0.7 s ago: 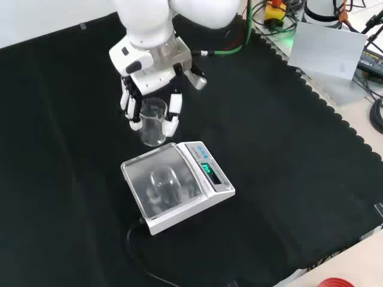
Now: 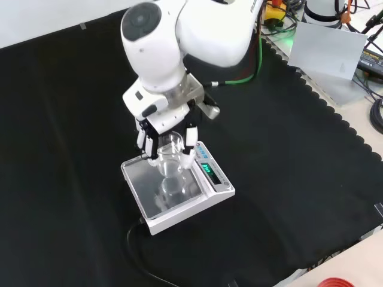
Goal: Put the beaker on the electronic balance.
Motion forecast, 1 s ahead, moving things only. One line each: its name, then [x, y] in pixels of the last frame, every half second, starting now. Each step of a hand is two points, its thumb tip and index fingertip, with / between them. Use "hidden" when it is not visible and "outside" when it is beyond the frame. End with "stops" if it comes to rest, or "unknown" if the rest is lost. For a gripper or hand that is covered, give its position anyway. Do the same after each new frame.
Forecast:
clear glass beaker: [171, 155] [175, 165] [170, 166]
white robot hand: [186, 166]/[154, 163] [189, 175]/[159, 173] [186, 173]/[151, 175]

